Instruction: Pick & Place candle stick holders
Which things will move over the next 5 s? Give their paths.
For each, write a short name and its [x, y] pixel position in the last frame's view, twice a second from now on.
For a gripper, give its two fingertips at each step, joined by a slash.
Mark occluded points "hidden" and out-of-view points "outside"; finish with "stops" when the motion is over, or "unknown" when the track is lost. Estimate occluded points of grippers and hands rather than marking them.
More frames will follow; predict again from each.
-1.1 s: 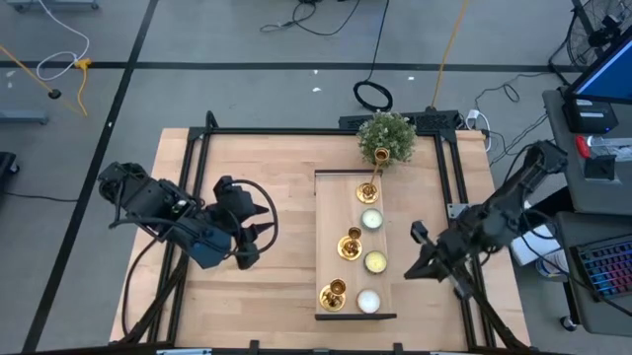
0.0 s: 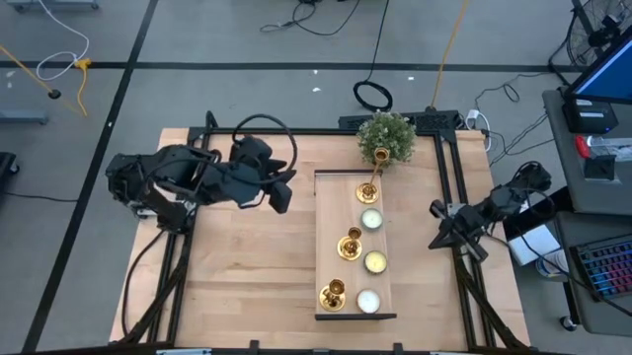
robot's left gripper: [287, 162]/[296, 170] [287, 161]/[296, 168] [287, 161]/[296, 169] [287, 161]/[295, 169] [282, 155]/[291, 165] [271, 183]/[272, 183] [247, 193]/[247, 193] [247, 211]/[247, 211] [250, 208]/[250, 209] [251, 201]/[251, 201] [249, 191]/[250, 192]
robot's right gripper: [431, 245]/[431, 245] [414, 251]/[414, 251] [402, 234]/[402, 234] [399, 232]/[399, 232] [394, 226]/[394, 226] stops

